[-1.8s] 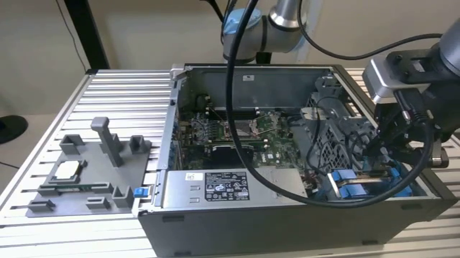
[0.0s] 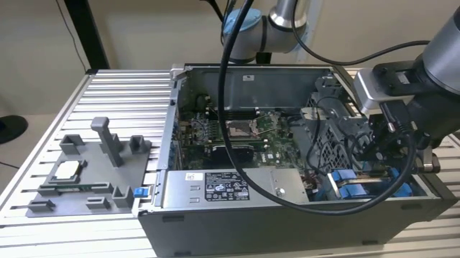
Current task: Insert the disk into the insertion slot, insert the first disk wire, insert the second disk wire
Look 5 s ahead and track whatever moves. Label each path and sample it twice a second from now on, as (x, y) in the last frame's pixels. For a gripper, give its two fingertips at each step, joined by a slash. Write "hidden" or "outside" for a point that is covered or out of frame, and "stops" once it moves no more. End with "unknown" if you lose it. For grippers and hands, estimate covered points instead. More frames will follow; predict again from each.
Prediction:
gripper: (369, 154)/(369, 154) (369, 154)/(369, 154) (368, 156)/(368, 156) (367, 160)/(367, 160) (367, 162)/(367, 162) (370, 163)/(370, 163) (372, 163)/(372, 163) (375, 164)/(375, 164) stops

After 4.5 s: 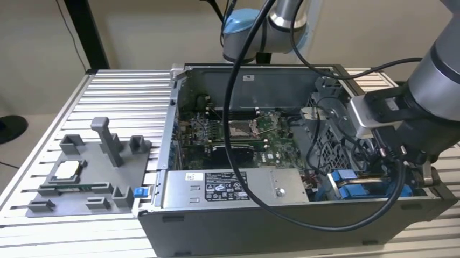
gripper: (376, 165)/(376, 165) (376, 165)/(376, 165) (375, 165)/(375, 165) (375, 166)/(375, 166) (375, 166)/(375, 166) (374, 166)/(374, 166) (373, 168)/(373, 168) (372, 169)/(372, 169) (366, 141)/(386, 189) (371, 132)/(393, 182) (378, 122)/(402, 173)

